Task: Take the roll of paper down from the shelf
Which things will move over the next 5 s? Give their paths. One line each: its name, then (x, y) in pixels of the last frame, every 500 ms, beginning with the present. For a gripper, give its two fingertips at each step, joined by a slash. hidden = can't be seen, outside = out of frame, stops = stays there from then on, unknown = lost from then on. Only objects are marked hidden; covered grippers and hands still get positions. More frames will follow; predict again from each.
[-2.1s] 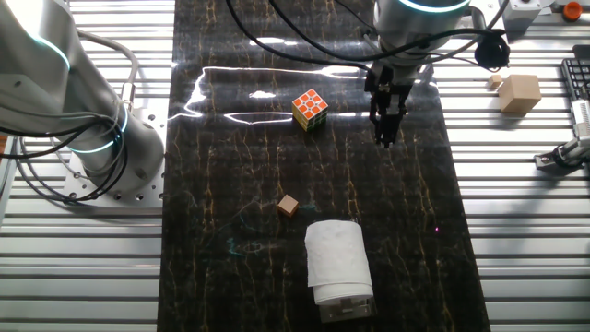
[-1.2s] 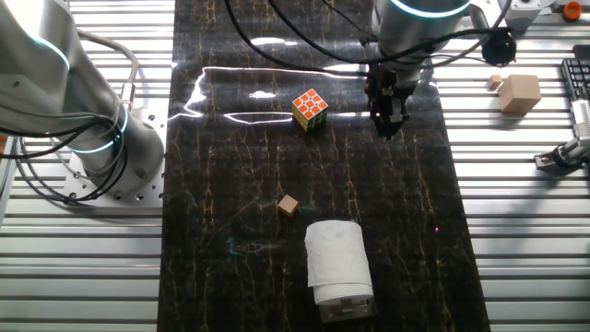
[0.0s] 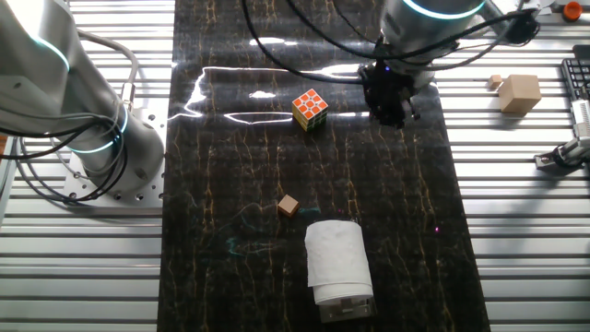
gripper: (375, 121)/(375, 121) (374, 123)/(374, 123) (363, 144)/(363, 144) (353, 167)/(353, 167) (340, 190)/(340, 190) (347, 195)/(347, 195) stops

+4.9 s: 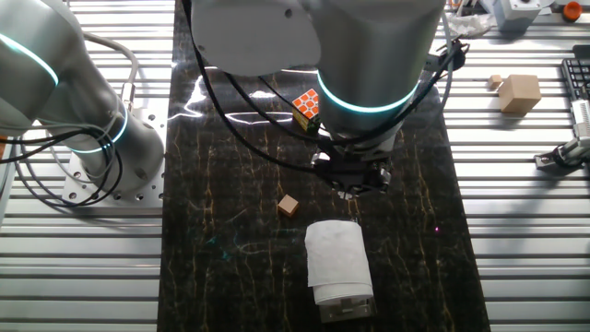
gripper: (346, 194)/(346, 194) (347, 195)/(347, 195) (343, 210)/(343, 210) (341, 233)/(341, 233) (336, 243)/(351, 242) (326, 247)/(361, 244) (316, 250)/(372, 244) (316, 254)/(371, 248) (314, 255)/(368, 249) (317, 254)/(361, 251) (320, 253)/(358, 252)

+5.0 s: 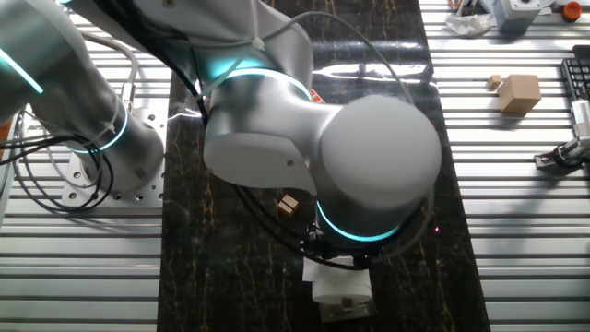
white paper roll: (337, 261) (337, 254) (337, 243) (338, 229) (338, 216) (339, 212) stops
gripper: (320, 253)/(358, 252) (321, 247)/(360, 247) (321, 238)/(359, 239) (320, 224)/(358, 227) (324, 203)/(361, 209) (329, 189)/(365, 199) stops

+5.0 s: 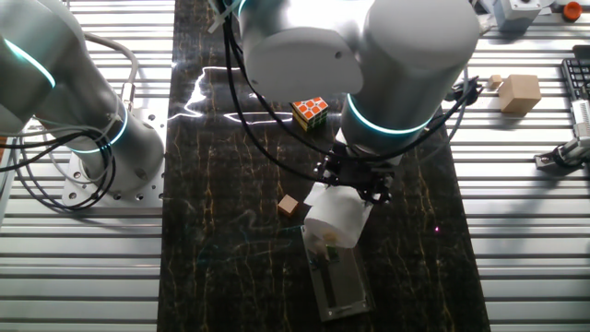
white paper roll: (339, 209) (337, 208) (336, 191) (335, 174) (334, 164) (334, 165) (337, 165) (348, 159) stops
shiny metal roll holder: (337, 268) (336, 268) (334, 262) (331, 256) stops
gripper: (331, 186)/(365, 202) (332, 184)/(364, 204) (335, 162)/(361, 186) (334, 142)/(357, 169) (336, 138)/(355, 166) (335, 140)/(357, 164) (331, 140)/(360, 164) (330, 137)/(359, 164) (330, 139)/(346, 159) (337, 147)/(339, 150) (344, 142)/(344, 142)

